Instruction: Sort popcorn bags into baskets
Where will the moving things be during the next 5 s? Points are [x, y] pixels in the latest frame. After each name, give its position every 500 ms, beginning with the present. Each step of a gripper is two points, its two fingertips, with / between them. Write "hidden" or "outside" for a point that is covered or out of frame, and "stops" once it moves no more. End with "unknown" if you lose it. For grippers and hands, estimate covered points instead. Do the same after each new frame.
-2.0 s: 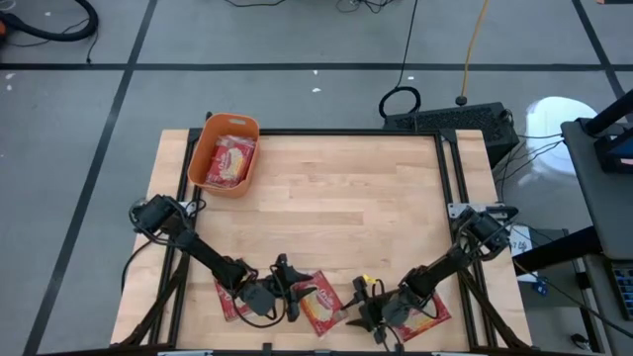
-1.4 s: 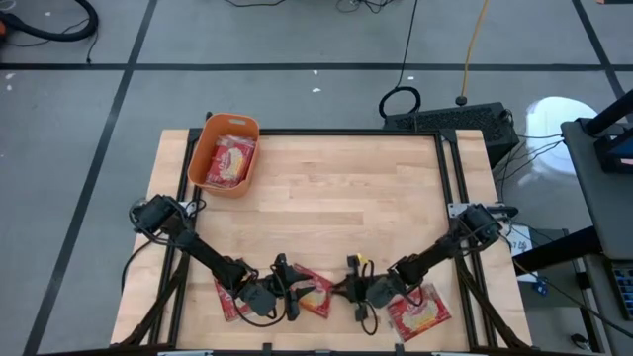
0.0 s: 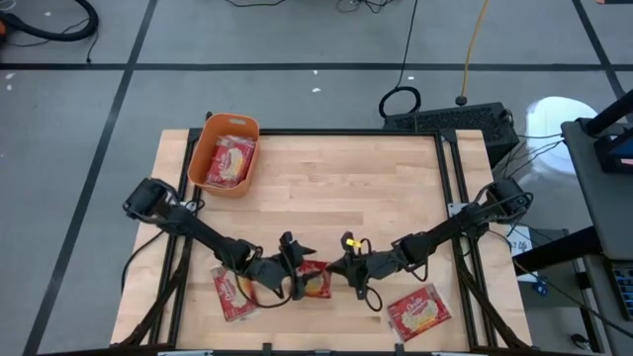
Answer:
red popcorn bag: [310, 279] [308, 287] [310, 288] [311, 289] [316, 292] [322, 291] [329, 282] [335, 258] stops
robot's left gripper: [317, 252]/[322, 271] [316, 258]/[317, 277] [317, 261]/[314, 278] [318, 259]/[312, 275] [318, 280]/[311, 292] [315, 285]/[314, 287] [322, 276]/[321, 278] [327, 257]/[328, 259] [324, 259]/[325, 261] [324, 260]/[325, 262] [324, 257]/[326, 269]
robot's right gripper: [326, 267]/[326, 267] [326, 279]/[326, 279] [326, 280]/[326, 280] [326, 282]/[326, 282] [323, 278]/[323, 278] [323, 272]/[323, 272] [353, 255]/[356, 241] [369, 264]/[370, 247] [345, 271]/[346, 254] [338, 266]/[338, 259] [338, 264]/[338, 262]

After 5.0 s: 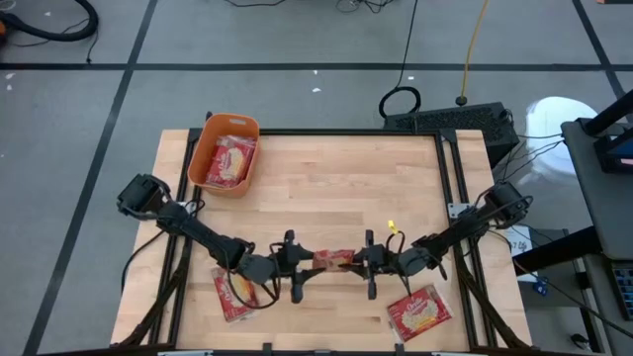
red popcorn bag: [333, 260] [339, 256] [340, 257] [341, 258] [340, 260] [330, 248] [304, 215] [275, 180] [246, 144] [229, 144] [226, 153]
robot's left gripper: [324, 257]/[326, 269] [331, 251]/[334, 267] [336, 255]/[337, 267] [337, 260]/[337, 261] [337, 262]/[337, 263] [331, 258]/[332, 259] [298, 203]/[299, 204] [267, 167]/[268, 168] [246, 144]/[247, 145] [231, 140]/[232, 140] [225, 149]/[227, 150]
robot's right gripper: [338, 264]/[338, 262] [344, 260]/[344, 259] [344, 262]/[344, 260] [344, 262]/[344, 260] [345, 264]/[344, 255] [361, 260]/[360, 242] [372, 265]/[369, 248] stops

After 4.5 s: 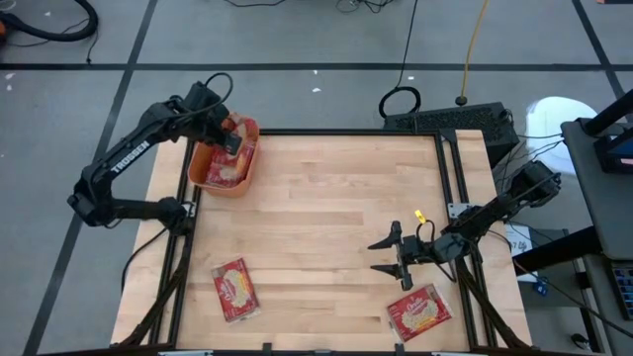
red popcorn bag: [229, 144] [226, 153] [222, 161] stops
red popcorn bag: [418, 312] [418, 312] [418, 312] [418, 312] [418, 312] [418, 312] [418, 312] [418, 312] [418, 312] [415, 312] [402, 312]
robot's left gripper: [231, 140]/[232, 140] [225, 149]/[227, 150] [219, 154]/[221, 155] [210, 155]/[217, 157] [206, 151]/[219, 157] [233, 149]/[240, 154] [275, 199]/[278, 208] [295, 233]/[298, 243] [307, 242]/[310, 252] stops
robot's right gripper: [370, 267]/[367, 250] [370, 267]/[367, 250] [370, 267]/[367, 250] [370, 267]/[367, 250] [370, 267]/[367, 250] [371, 272]/[368, 254] [368, 295]/[364, 277] [398, 312]/[393, 294] [411, 301]/[409, 290] [411, 301]/[410, 299] [381, 288]/[381, 288]

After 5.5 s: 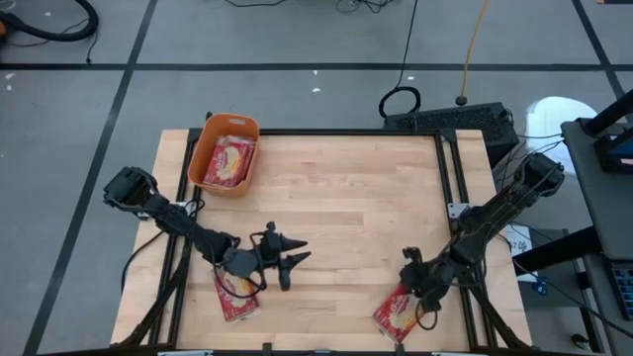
red popcorn bag: [402, 312] [402, 312] [405, 309] [397, 297] [381, 282] [373, 274] [364, 266] [362, 264] [362, 265] [369, 265] [371, 268]
robot's left gripper: [308, 244]/[311, 253] [309, 242]/[312, 251] [309, 241]/[312, 250] [309, 241]/[313, 249] [332, 253]/[335, 263] [344, 250]/[352, 265] [344, 249]/[354, 265] [347, 252]/[354, 264] [352, 253]/[359, 265] [365, 261]/[368, 268] [367, 266]/[368, 267]
robot's right gripper: [402, 293]/[400, 286] [409, 289]/[405, 274] [403, 280]/[402, 279] [383, 270]/[383, 270] [368, 249]/[368, 249] [362, 240]/[362, 240] stops

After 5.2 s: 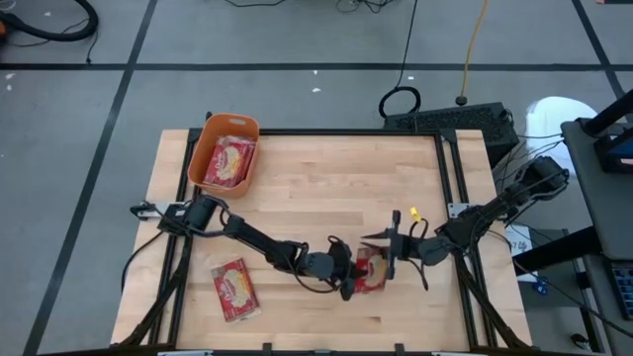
red popcorn bag: [370, 270] [347, 256] [320, 232] [292, 201] [263, 175] [236, 153] [218, 141] [216, 141] [216, 143] [213, 149] [210, 155]
robot's left gripper: [367, 270]/[368, 272] [346, 262]/[347, 264] [310, 237]/[311, 239] [286, 201]/[288, 202] [260, 176]/[262, 177] [228, 153]/[229, 154] [214, 139]/[216, 141] [216, 142]/[218, 143] [216, 149]/[218, 150] [214, 150]/[216, 150] [206, 157]/[210, 158]
robot's right gripper: [361, 241]/[361, 238] [376, 239]/[379, 225] [379, 257]/[379, 243] [379, 259]/[378, 245] stops

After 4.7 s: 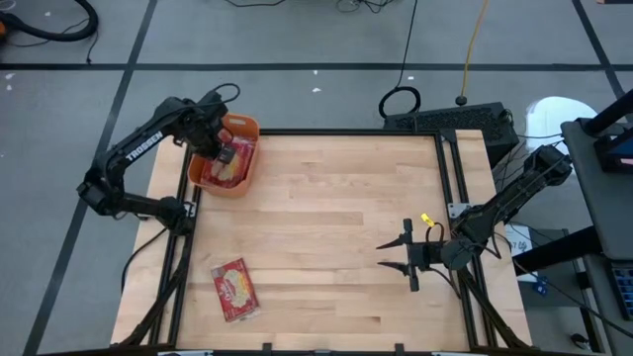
robot's left gripper: [212, 156]/[214, 157] [203, 155]/[212, 159] [198, 152]/[213, 158] [204, 143]/[219, 148] [246, 155]/[254, 161] [258, 169]/[263, 173] [251, 160]/[255, 163] [240, 151]/[244, 154] [256, 167]/[260, 171] [260, 251]/[262, 258] [243, 281]/[244, 288]
robot's right gripper: [379, 262]/[378, 249] [378, 261]/[377, 248] [378, 261]/[377, 248] [378, 261]/[377, 248] [376, 256]/[375, 243] [375, 254]/[375, 241] [375, 254]/[375, 241] [375, 254]/[375, 241] [375, 254]/[375, 241] [373, 264]/[372, 252] [359, 277]/[357, 264]

